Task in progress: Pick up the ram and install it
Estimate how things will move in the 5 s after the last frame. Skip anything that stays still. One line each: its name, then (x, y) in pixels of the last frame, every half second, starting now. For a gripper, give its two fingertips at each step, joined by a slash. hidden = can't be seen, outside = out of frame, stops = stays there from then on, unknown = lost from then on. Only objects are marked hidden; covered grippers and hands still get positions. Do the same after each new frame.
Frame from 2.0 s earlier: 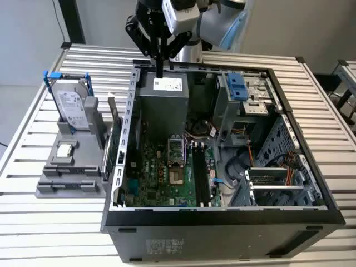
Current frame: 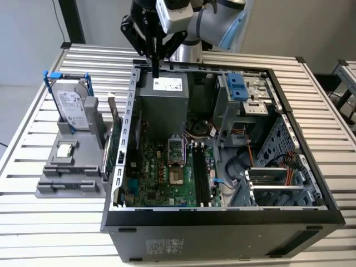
black two-finger gripper: (154, 77)/(157, 77) (150, 77)/(153, 77) (145, 77)/(148, 77) (141, 77)/(144, 76) (137, 77)/(140, 76) (133, 77)/(136, 76) (129, 77)/(133, 76) (126, 76)/(129, 76) (122, 76)/(125, 76) (117, 76)/(121, 76) (112, 76)/(115, 75)

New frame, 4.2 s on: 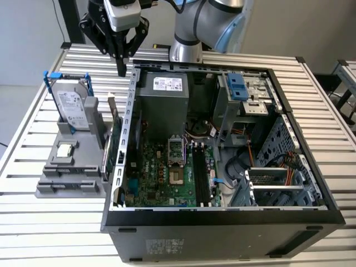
black two-finger gripper: (121, 76)/(124, 76) (115, 76)/(118, 76) (110, 76)/(113, 75) (104, 76)/(107, 75) (98, 76)/(102, 75) (93, 75)/(97, 75) (88, 75)/(92, 75) (82, 75)/(86, 75) (76, 75)/(80, 74) (69, 75)/(73, 74) (63, 75)/(67, 74)

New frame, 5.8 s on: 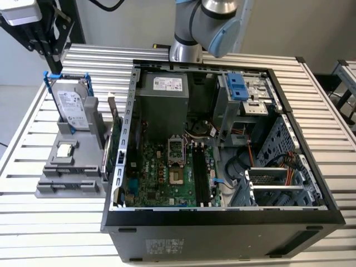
black two-finger gripper: (55, 74)/(59, 73) (52, 74)/(56, 73) (52, 74)/(56, 73) (51, 75)/(55, 74) (50, 76)/(54, 76) (48, 80)/(52, 79) (47, 83)/(50, 83) (44, 87)/(48, 87) (42, 92)/(46, 91) (39, 96)/(44, 95) (37, 101)/(41, 100)

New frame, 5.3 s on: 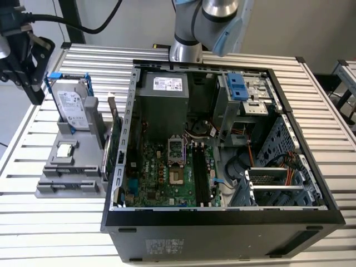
black two-finger gripper: (35, 105)/(39, 103) (32, 111)/(36, 110) (30, 115)/(34, 114) (29, 118)/(33, 117) stops

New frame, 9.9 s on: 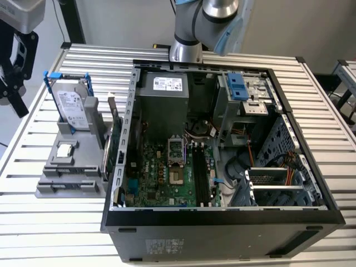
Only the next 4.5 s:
black two-finger gripper: (22, 117)/(26, 113) (22, 117)/(25, 113) (21, 117)/(24, 113) (20, 116)/(24, 113) (20, 116)/(23, 112) (22, 112)/(25, 108) stops

